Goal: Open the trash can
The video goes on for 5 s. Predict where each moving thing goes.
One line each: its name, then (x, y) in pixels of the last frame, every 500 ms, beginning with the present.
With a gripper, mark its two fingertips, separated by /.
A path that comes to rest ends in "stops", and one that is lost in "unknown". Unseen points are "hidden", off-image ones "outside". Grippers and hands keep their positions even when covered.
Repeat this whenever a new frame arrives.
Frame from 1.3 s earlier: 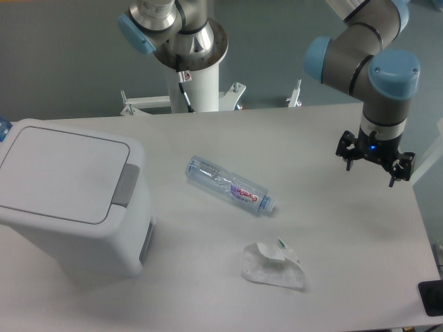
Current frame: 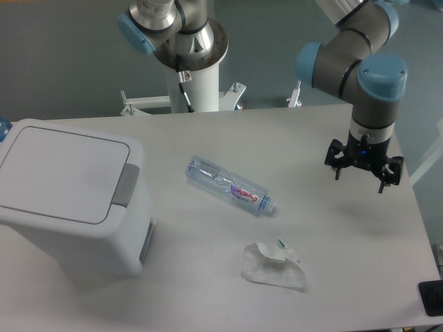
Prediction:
white trash can lid: (61, 174) (61, 174) (61, 174) (61, 174) (61, 174) (61, 174) (56, 171) (34, 155) (11, 139) stops
gripper: (381, 187)/(341, 176) (365, 193)/(323, 183) (334, 208)/(286, 202) (282, 216)/(230, 210) (202, 197)/(149, 184) (191, 197)/(141, 184) (191, 200)/(141, 187) (184, 203)/(135, 189) (184, 203)/(134, 189) (189, 203)/(138, 189) (278, 216)/(232, 210)

